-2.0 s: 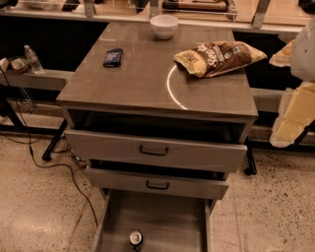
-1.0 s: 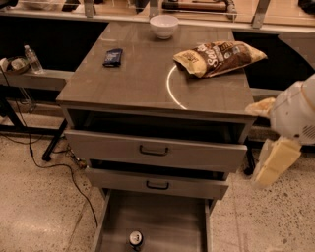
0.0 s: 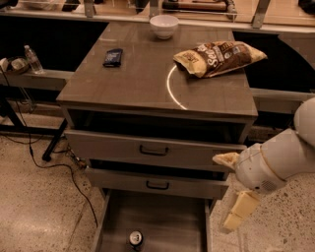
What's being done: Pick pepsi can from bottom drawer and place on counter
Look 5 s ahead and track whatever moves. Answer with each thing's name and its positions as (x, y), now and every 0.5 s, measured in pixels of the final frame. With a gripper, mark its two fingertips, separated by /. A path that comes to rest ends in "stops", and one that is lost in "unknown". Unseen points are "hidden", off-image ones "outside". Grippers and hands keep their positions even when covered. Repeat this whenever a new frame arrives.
robot gripper with yellow fingers: (214, 158)/(226, 229) (186, 171)/(191, 235) (174, 180)/(175, 236) (170, 187)/(169, 241) (171, 194)/(168, 246) (172, 201)/(167, 250) (172, 207)/(167, 250) (172, 206)/(164, 250) (172, 206)/(157, 250) (170, 208)/(155, 250) (162, 214)/(150, 250)

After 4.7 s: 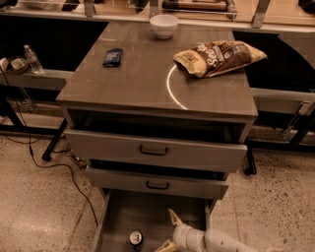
blue Pepsi can: (136, 241) (136, 241) (136, 241) (136, 241) (137, 240) (140, 235) (150, 226) (158, 223) (161, 231) (165, 234) (171, 228)
robot gripper with yellow fingers: (169, 210)/(154, 250) (159, 216)/(148, 250) (148, 222)/(141, 250) (138, 227)/(135, 250) (134, 229)/(132, 249) (136, 225)/(133, 242) (146, 216)/(143, 234) (155, 212)/(152, 232) (158, 219)/(155, 241) (162, 222)/(159, 245) (168, 214)/(164, 239)

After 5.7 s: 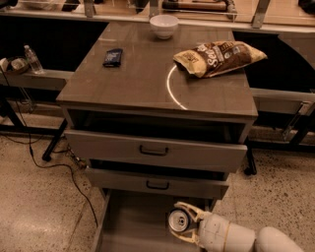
blue Pepsi can: (178, 220) (186, 214) (188, 210) (196, 192) (229, 147) (228, 142) (232, 120) (238, 91) (241, 81) (240, 81) (236, 82)
robot gripper with yellow fingers: (175, 205)/(170, 230) (181, 197)/(176, 225) (183, 191)/(177, 221) (192, 173)/(184, 201) (226, 127)/(213, 156) (225, 121)/(211, 150) (230, 100)/(216, 129) (239, 72)/(223, 101) (243, 65)/(227, 89) (243, 67)/(228, 87) (239, 70)/(224, 87)

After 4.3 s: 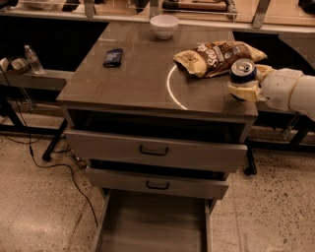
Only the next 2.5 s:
blue Pepsi can: (242, 80) (238, 81) (234, 82) (232, 83) stops
robot gripper with yellow fingers: (244, 66)/(229, 87) (240, 69)/(225, 87) (236, 71)/(221, 87) (239, 70)/(216, 93) (273, 58)/(232, 88) (305, 46)/(250, 80)

